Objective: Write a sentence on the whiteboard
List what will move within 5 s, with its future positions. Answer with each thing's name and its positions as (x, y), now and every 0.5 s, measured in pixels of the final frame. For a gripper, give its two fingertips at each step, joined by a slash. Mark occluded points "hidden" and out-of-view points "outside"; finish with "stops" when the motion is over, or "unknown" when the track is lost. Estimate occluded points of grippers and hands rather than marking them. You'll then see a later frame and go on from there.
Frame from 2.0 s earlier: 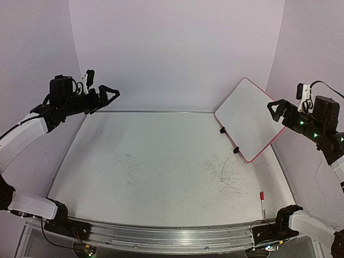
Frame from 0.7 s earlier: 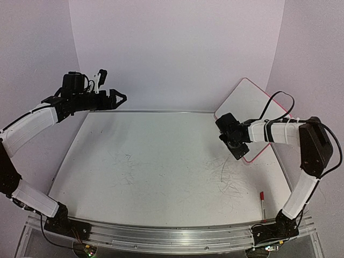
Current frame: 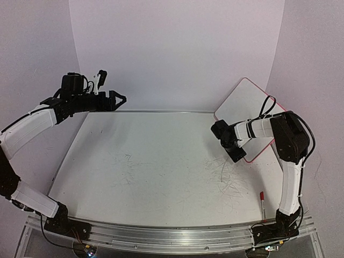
red-framed whiteboard: (252, 119) (252, 119) (252, 119) (250, 119) (233, 118) (211, 121) (187, 132) (188, 135) (190, 138) (192, 138) (194, 136)
left gripper: (126, 100)/(125, 98) (126, 100)/(125, 98) (127, 100)/(125, 98) (127, 101)/(126, 99) (128, 103)/(126, 101) (128, 105)/(126, 103) (130, 110)/(128, 108) (141, 123)/(140, 120) (153, 135)/(152, 132) (164, 140)/(162, 138) (171, 140)/(169, 137)
right gripper: (239, 155)/(235, 149) (237, 153)/(235, 149) (237, 152)/(235, 150) (236, 153)/(234, 150) (225, 154)/(223, 150) (214, 159)/(213, 155) (208, 168)/(208, 164) (213, 161)/(214, 157) (218, 154)/(220, 150) (221, 150)/(224, 147) (220, 157)/(223, 154)

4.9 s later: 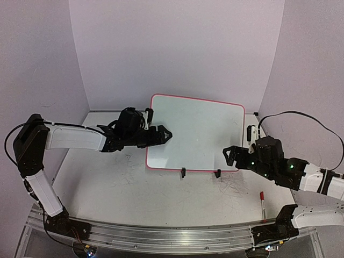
red-framed whiteboard: (195, 134) (191, 140) (190, 141) (190, 140) (190, 140) (190, 140) (194, 140) (197, 140) stops
left gripper: (172, 135)/(170, 133) (167, 151)/(165, 149) (150, 147)/(149, 144) (151, 155)/(149, 153) (153, 149)/(152, 147) (146, 150)/(145, 148) (152, 152)/(150, 150) (157, 154)/(155, 151) (155, 145)/(153, 142) (150, 132)/(149, 129) (148, 128)/(147, 125)
right gripper: (223, 152)/(226, 148) (213, 173)/(215, 169) (213, 177)/(216, 173) (214, 176)/(216, 173) (214, 176)/(216, 173) (214, 176)/(216, 173) (213, 176)/(215, 172) (212, 175)/(214, 172) (227, 180)/(234, 182) (248, 185)/(262, 197) (251, 188)/(264, 197)

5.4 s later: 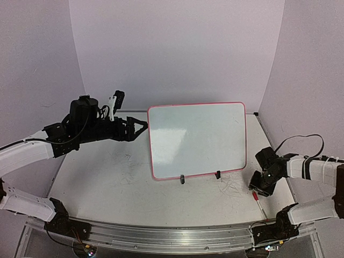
left gripper: (148, 126)/(147, 124) (148, 127)/(147, 124) (148, 127)/(147, 124) (147, 127)/(146, 125) (147, 127)/(146, 124) (147, 126)/(146, 122) (147, 123)/(146, 120) (148, 120)/(147, 117) (150, 122)/(149, 119) stops
right gripper: (249, 189)/(261, 195) (246, 193)/(258, 197) (242, 197)/(255, 200) (243, 182)/(261, 195) (246, 185)/(261, 199) (250, 192)/(258, 206) (249, 194)/(254, 206) (247, 191)/(251, 199) (246, 185)/(253, 199) (254, 197)/(259, 210) (253, 197)/(256, 203)

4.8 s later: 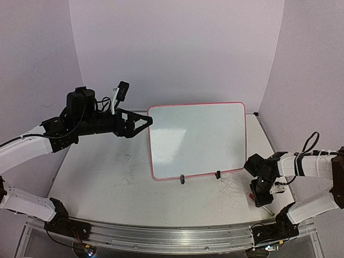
white marker: (262, 205) (259, 197) (261, 189) (231, 138) (209, 113) (208, 111) (205, 113) (200, 117) (197, 133) (197, 153) (195, 163)
red marker cap: (253, 197) (249, 196) (252, 194) (229, 153) (203, 134) (201, 131) (198, 132) (194, 135) (186, 148) (181, 164) (180, 171)
left gripper: (153, 121)/(152, 118) (152, 121)/(151, 118) (149, 116)/(148, 113) (171, 123)/(170, 120) (201, 137)/(200, 134) (205, 139)/(203, 136) (204, 140)/(203, 137) (199, 143)/(197, 140) (189, 156)/(188, 153) (181, 173)/(181, 169) (178, 179)/(178, 176)
right gripper: (254, 199)/(257, 206) (251, 194)/(253, 199) (253, 191)/(256, 195) (227, 149)/(229, 146) (203, 128)/(205, 126) (202, 127)/(203, 124) (199, 128)/(200, 126) (191, 135)/(193, 132) (191, 143)/(192, 139) (195, 152)/(197, 147) (193, 161)/(193, 155)

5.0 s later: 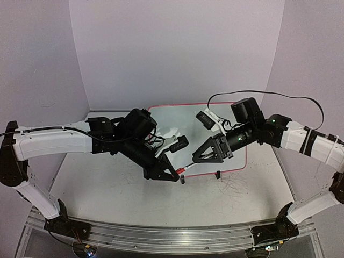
white marker: (195, 163) (192, 157) (192, 158) (192, 158) (191, 159) (194, 157) (213, 144) (226, 127) (244, 114) (256, 114) (262, 115)
red marker cap: (180, 171) (177, 167) (177, 167) (176, 167) (175, 168) (172, 168) (151, 165) (128, 149) hidden hidden hidden
left gripper: (178, 179)/(178, 176) (176, 175)/(176, 171) (176, 175)/(176, 171) (175, 175)/(175, 172) (176, 175)/(174, 170) (174, 174)/(172, 171) (153, 171)/(152, 168) (132, 155)/(129, 152) (131, 166)/(126, 165) (130, 173)/(124, 172) (128, 173)/(122, 172)
right gripper: (193, 161)/(193, 155) (194, 164)/(195, 159) (191, 161)/(190, 157) (188, 161)/(186, 157) (187, 161)/(185, 157) (190, 159)/(189, 156) (212, 146)/(212, 142) (224, 128)/(225, 125) (242, 116)/(244, 114) (253, 115)/(255, 112) (260, 115)/(261, 112)

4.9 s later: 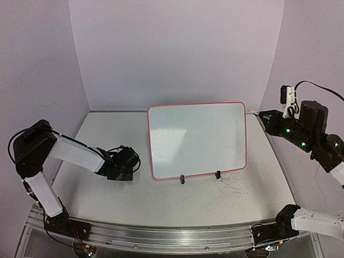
white marker: (261, 115) (269, 114) (263, 119) (275, 111) (257, 111) (224, 111) (199, 112) (190, 112) (187, 114) (182, 120) (177, 125)
left gripper: (127, 174)/(122, 173) (130, 167)/(120, 166) (132, 132)/(125, 126) (150, 132)/(148, 130) (155, 138)/(153, 135) (153, 138)/(152, 136) (152, 139)/(151, 136) (152, 140)/(151, 137) (152, 140)/(151, 137) (152, 144)/(151, 142) (152, 150)/(150, 147)
right gripper: (259, 115)/(260, 112) (267, 114)/(268, 112) (259, 114)/(261, 112) (269, 111)/(271, 108) (254, 112)/(255, 109) (219, 111)/(221, 109) (193, 112)/(195, 110) (183, 112)/(185, 109) (181, 114)/(183, 112) (176, 121)/(178, 118) (170, 125)/(173, 123)

